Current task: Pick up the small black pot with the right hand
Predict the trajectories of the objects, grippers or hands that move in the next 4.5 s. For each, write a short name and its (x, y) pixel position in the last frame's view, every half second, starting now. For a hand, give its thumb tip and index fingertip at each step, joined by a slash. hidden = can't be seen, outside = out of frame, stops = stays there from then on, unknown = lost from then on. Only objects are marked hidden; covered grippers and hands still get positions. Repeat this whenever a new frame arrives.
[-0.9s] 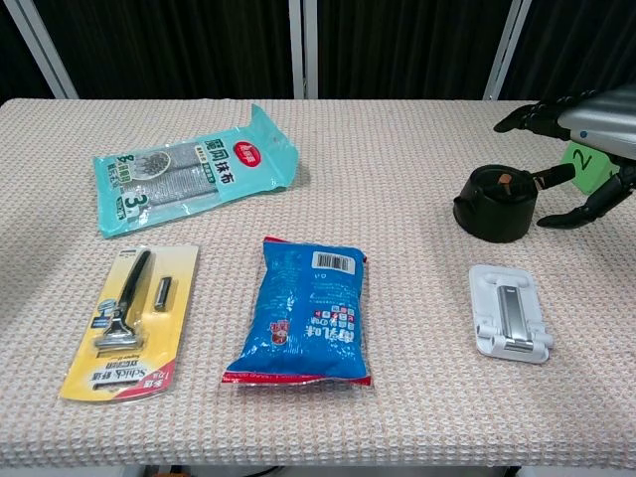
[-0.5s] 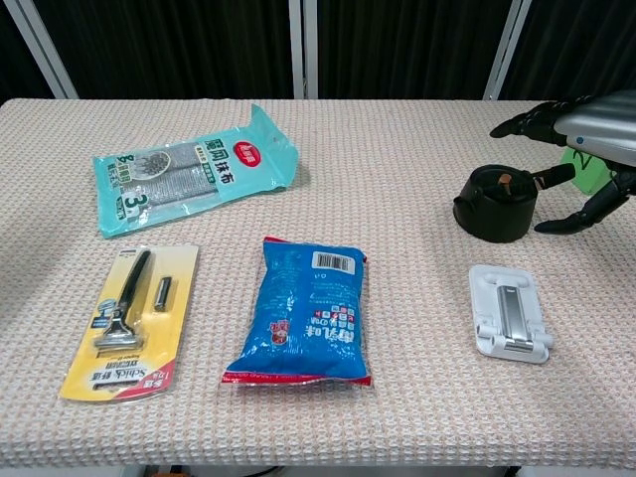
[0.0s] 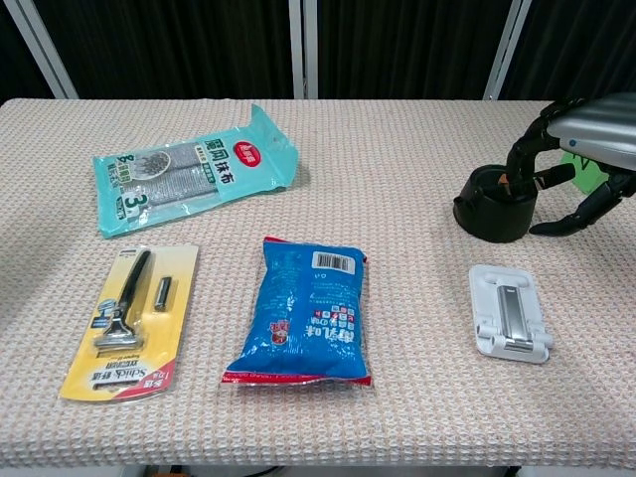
small black teapot: (499, 202) (499, 202) (499, 202) (499, 202) (500, 204) (508, 210) (522, 198) (529, 188) (526, 176) (523, 165)
right robot hand: (530, 231)/(516, 193) (530, 235)/(521, 195) (518, 240)/(515, 195) (523, 244)/(510, 194) (519, 242)/(491, 195) (504, 210)/(492, 196) (484, 185)/(503, 169) (481, 142)/(509, 143) (482, 113)/(507, 127) (480, 104)/(504, 117)

